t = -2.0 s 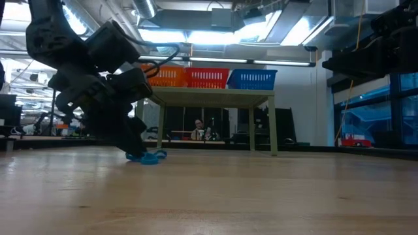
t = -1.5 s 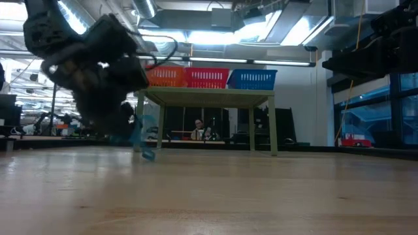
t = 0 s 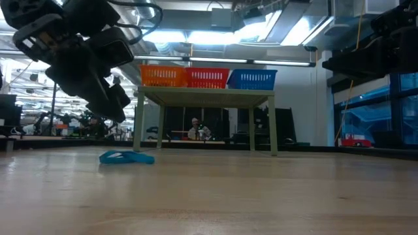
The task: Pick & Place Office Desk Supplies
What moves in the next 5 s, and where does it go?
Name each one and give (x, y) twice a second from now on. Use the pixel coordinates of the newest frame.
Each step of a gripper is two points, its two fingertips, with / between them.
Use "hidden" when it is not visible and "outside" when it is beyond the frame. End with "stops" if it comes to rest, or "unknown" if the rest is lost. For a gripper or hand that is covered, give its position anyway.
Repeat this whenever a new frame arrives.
blue rubber band: (124, 157) (124, 157) (123, 158) (128, 149) (165, 98) (199, 65) (226, 58) (251, 56) hidden hidden hidden
robot's left gripper: (121, 120)/(106, 105) (112, 155)/(97, 146) (104, 167)/(95, 163) (90, 164)/(89, 164) (126, 109)/(126, 109) (208, 23)/(208, 22) (227, 29)/(227, 29) (245, 52)/(245, 52) (248, 62)/(248, 60) (241, 48)/(243, 39) (183, 4)/outside

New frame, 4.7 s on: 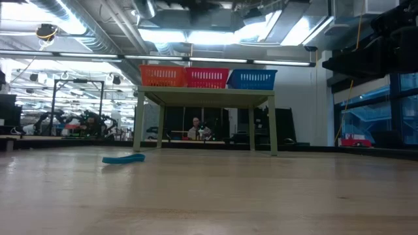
robot's left gripper: (227, 10)/outside (150, 22)/(152, 11) (127, 42)/(130, 27) (117, 92)/(122, 81) (152, 99)/(158, 86) (137, 141)/(142, 130) (123, 152)/(133, 145) (131, 167)/(141, 162) (111, 190)/(120, 189) (100, 191)/(104, 191) (85, 188)/(86, 189)

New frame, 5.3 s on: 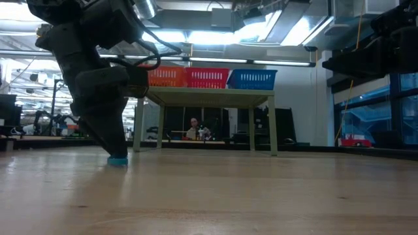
blue rubber band: (118, 161) (118, 161) (118, 161) (139, 84) (151, 38) hidden hidden hidden hidden (242, 38) hidden
robot's left gripper: (91, 188)/(93, 191) (89, 190)/(89, 192) (97, 181)/(97, 181) (133, 126)/(133, 126) outside outside (230, 22)/(230, 22) (251, 50)/(251, 50) (251, 60)/(253, 55) (243, 34)/(245, 24) (229, 14)/(230, 2)

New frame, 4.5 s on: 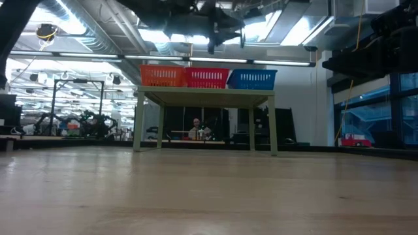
robot's left gripper: (243, 34)/(245, 24) (229, 14)/(230, 2) (247, 49)/(248, 43) (247, 39)/(248, 32) outside outside outside outside (92, 13)/(92, 6) (106, 65)/(108, 60) (108, 87)/(111, 83)
robot's right gripper: (328, 64)/(322, 67) (326, 70)/(321, 64) (326, 69)/(321, 63) (326, 69)/(321, 63) (326, 63)/(322, 57) (333, 40)/(324, 56) stops

